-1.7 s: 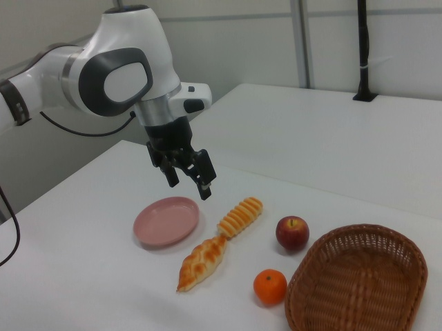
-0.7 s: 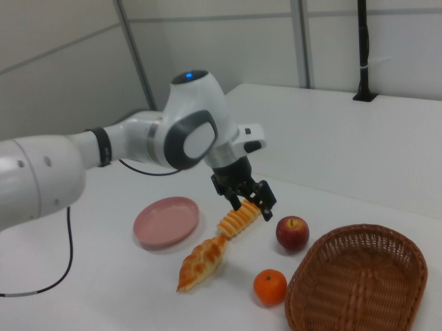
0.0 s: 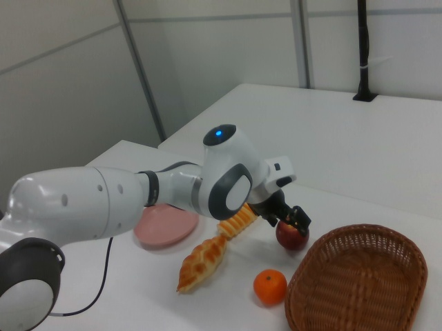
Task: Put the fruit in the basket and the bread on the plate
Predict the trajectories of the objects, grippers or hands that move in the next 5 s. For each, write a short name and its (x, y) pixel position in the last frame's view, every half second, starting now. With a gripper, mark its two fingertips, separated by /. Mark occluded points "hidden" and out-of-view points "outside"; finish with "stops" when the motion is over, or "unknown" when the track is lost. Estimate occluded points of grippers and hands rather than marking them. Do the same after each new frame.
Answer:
red apple: (292, 233) (288, 218) (283, 202) (283, 195) (300, 217) (315, 241) (328, 266) (341, 289) (346, 293) (351, 297) (352, 295)
gripper: (305, 234)/(277, 225) (310, 240)/(283, 231) (312, 222)/(287, 212) (293, 194)/(268, 184) (315, 214)/(289, 200) (352, 274)/(326, 253) (380, 299)/(351, 279) (379, 276)/(346, 256) (292, 233)/(264, 220) (244, 249)/(219, 239) (213, 252)/(187, 245)

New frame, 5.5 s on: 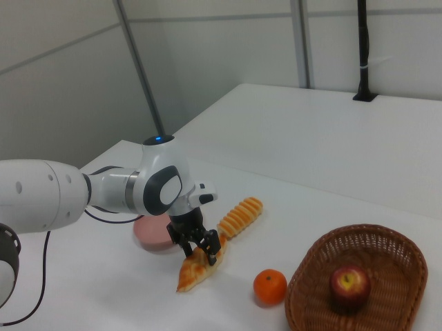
pointed braided bread: (202, 263) (204, 261) (188, 229) (179, 218) (174, 223) stops
orange: (270, 287) (270, 287) (270, 287) (270, 287) (270, 287) (270, 287) (270, 287) (270, 287) (270, 287) (267, 276) (261, 257)
gripper: (214, 263)/(191, 256) (210, 259)/(202, 257) (199, 225)/(193, 223) (169, 213)/(164, 211) (178, 224)/(174, 222) (186, 218)/(173, 211) (193, 198)/(174, 184) (243, 239)/(223, 224) (267, 286)/(245, 267) (282, 297)/(260, 277) (281, 293)/(262, 277)

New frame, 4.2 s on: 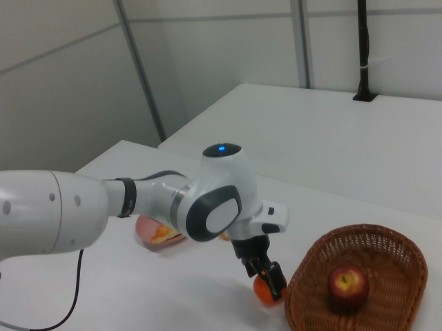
orange: (270, 287) (264, 268) (258, 249) (280, 262) (324, 300) (352, 323) stops
ridged bread roll: (240, 217) (240, 217) (240, 217) hidden hidden hidden (240, 217) (240, 217) (240, 218) (240, 218) (239, 204)
gripper: (277, 298)/(255, 277) (283, 297)/(263, 280) (274, 280)/(254, 264) (297, 250)/(277, 232) (354, 320)/(327, 296) outside/(343, 316) (333, 285)/(302, 261) (249, 233)/(225, 218) (250, 221)/(229, 204) (241, 233)/(222, 220) (241, 224)/(231, 217)

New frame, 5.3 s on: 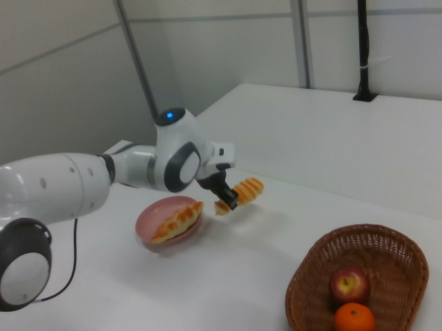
ridged bread roll: (239, 196) (189, 189) (178, 196) (166, 204) (155, 211) stops
gripper: (235, 208)/(230, 204) (185, 200)/(181, 198) (160, 213)/(157, 211) (165, 222)/(156, 218) (160, 202)/(141, 194) (178, 181)/(156, 171) (214, 201)/(187, 186) (203, 205)/(175, 191) (198, 204)/(171, 190) (195, 203)/(168, 190) (193, 203)/(166, 189)

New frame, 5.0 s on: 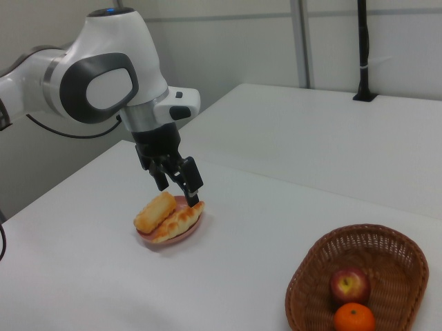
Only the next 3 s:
gripper: (193, 203)/(166, 189) (193, 204)/(165, 190) (193, 205)/(165, 191) (192, 213)/(165, 198) (195, 213)/(168, 198) (196, 208)/(168, 193) (199, 203)/(171, 189)

